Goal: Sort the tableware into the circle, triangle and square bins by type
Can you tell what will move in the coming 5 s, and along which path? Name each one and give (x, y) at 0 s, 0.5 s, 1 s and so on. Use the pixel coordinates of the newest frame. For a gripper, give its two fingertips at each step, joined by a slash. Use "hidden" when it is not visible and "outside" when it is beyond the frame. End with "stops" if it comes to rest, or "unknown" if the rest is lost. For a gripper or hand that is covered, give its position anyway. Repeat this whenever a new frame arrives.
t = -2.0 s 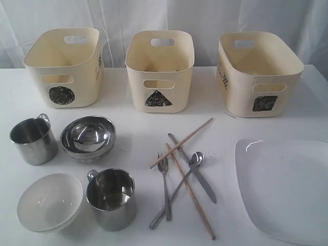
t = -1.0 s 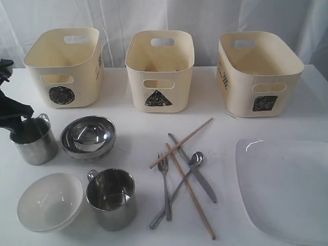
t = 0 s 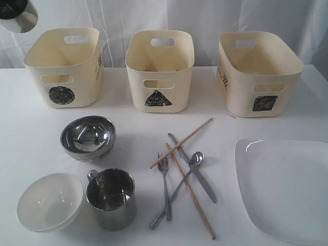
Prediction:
steel mug: (16, 12) (37, 35) (57, 58) (62, 63) stops
steel bowl: (88, 138) (88, 138) (88, 138) (87, 139) (86, 140) (87, 125) (61, 36) (67, 37) (64, 67) (60, 79) (60, 79)
robot's left gripper: outside (41, 7)/(57, 7) outside (37, 69)/(55, 75) (52, 105)/(77, 108) (74, 98)/(80, 98) outside outside (44, 2)/(62, 3) (9, 25)/(29, 26) (6, 158)/(31, 164)

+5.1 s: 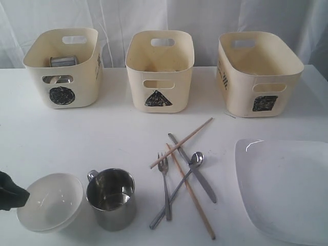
white bowl: (50, 202) (50, 202) (51, 147) (51, 38) (58, 58) (58, 79) stops
steel mug: (111, 199) (111, 199) (111, 199) (111, 199) (111, 199) (111, 199) (111, 199) (111, 199) (109, 200) (107, 202) (104, 204)
robot's left gripper: (5, 157)/(31, 164) (18, 166)/(42, 171) (31, 104)/(35, 105) outside (45, 5)/(57, 6) (29, 19)/(49, 20) (74, 117)/(93, 123) (78, 129)/(99, 135) (99, 143)/(120, 150) (101, 148)/(123, 154) (108, 162)/(123, 165)

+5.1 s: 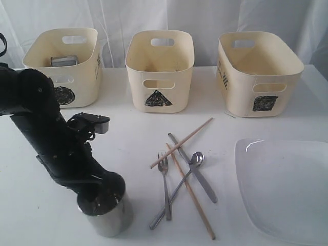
steel mug: (104, 204) (71, 107) (38, 9) (45, 29) (51, 50) (58, 70) stops
robot's left gripper: (110, 164)/(117, 166) (67, 26)/(71, 28) outside outside outside outside outside outside outside outside outside

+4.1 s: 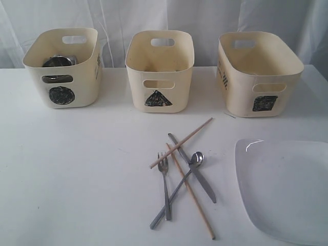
wooden chopstick: (181, 143) (181, 143) (181, 143) (181, 143) (181, 143) (181, 143) (181, 143) (182, 142) (183, 141) (180, 129) (178, 59)
cream bin with triangle mark: (160, 71) (160, 71) (160, 71) (160, 71) (160, 71) (160, 71) (160, 71) (160, 71) (160, 71) (157, 70) (151, 69)
robot's right gripper: outside outside outside outside outside (256, 109)/(281, 107) (187, 117)/(216, 129) (176, 129)/(202, 138) (184, 138)/(197, 142) (179, 120)/(182, 120) (177, 48)/(181, 49)

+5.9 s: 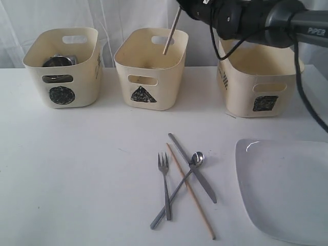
wooden chopstick: (177, 18) (169, 30) (164, 42) (158, 55) (156, 59) stops
steel table knife: (193, 168) (193, 168) (193, 168) (193, 168) (193, 168) (193, 168) (193, 168) (194, 167) (191, 154) (175, 87) (172, 25)
robot's right gripper: outside (169, 10)/(173, 12) (154, 29)/(163, 30) (178, 113)/(198, 107) (183, 161)/(203, 153) (178, 152)/(194, 140) (177, 156)/(191, 145) (179, 163)/(192, 152) (180, 157)/(184, 154) (178, 69)/(183, 70) (171, 8)/(175, 10)

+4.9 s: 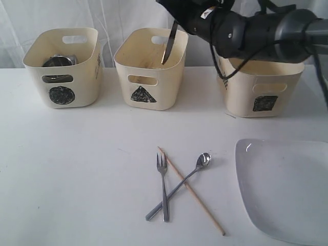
wooden chopstick: (156, 59) (156, 59) (152, 59) stops
steel table knife: (175, 24) (160, 30) hidden hidden hidden hidden hidden hidden hidden hidden hidden
steel fork: (164, 187) (164, 187) (164, 187) (164, 187) (164, 187) (164, 187) (160, 176) (166, 124) (188, 22) (166, 22) hidden
robot's right gripper: (176, 9)/(180, 11) (159, 21)/(163, 22) (154, 32)/(164, 32) (180, 106)/(190, 102) (162, 177)/(180, 165) (151, 191)/(169, 180) (155, 187)/(157, 186) (171, 106)/(173, 106) (184, 21)/(187, 22) (158, 32)/(161, 33) (158, 48)/(171, 48)

